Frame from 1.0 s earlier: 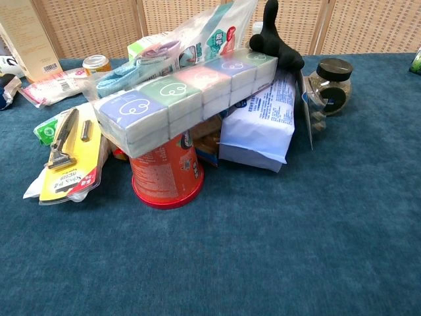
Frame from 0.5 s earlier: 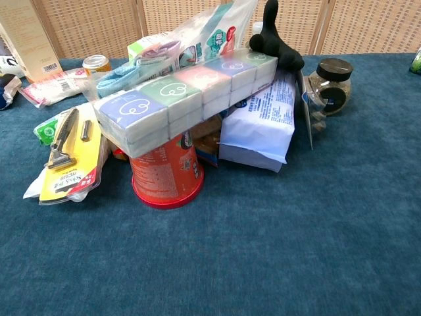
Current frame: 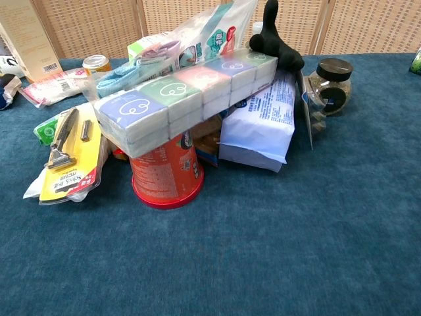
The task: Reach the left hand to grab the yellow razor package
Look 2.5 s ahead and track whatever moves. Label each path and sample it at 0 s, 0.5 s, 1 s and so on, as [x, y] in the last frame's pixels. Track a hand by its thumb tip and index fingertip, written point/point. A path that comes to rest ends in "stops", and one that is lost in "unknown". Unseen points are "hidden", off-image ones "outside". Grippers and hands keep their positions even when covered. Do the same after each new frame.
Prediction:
yellow razor package: [74, 154] [74, 154] [74, 154] [70, 154] [53, 135] [37, 105]
left robot hand: outside [15, 146]/[93, 99] [33, 152]/[107, 121] [51, 152]/[106, 133] [46, 128]/[78, 118] [30, 92]/[53, 88]

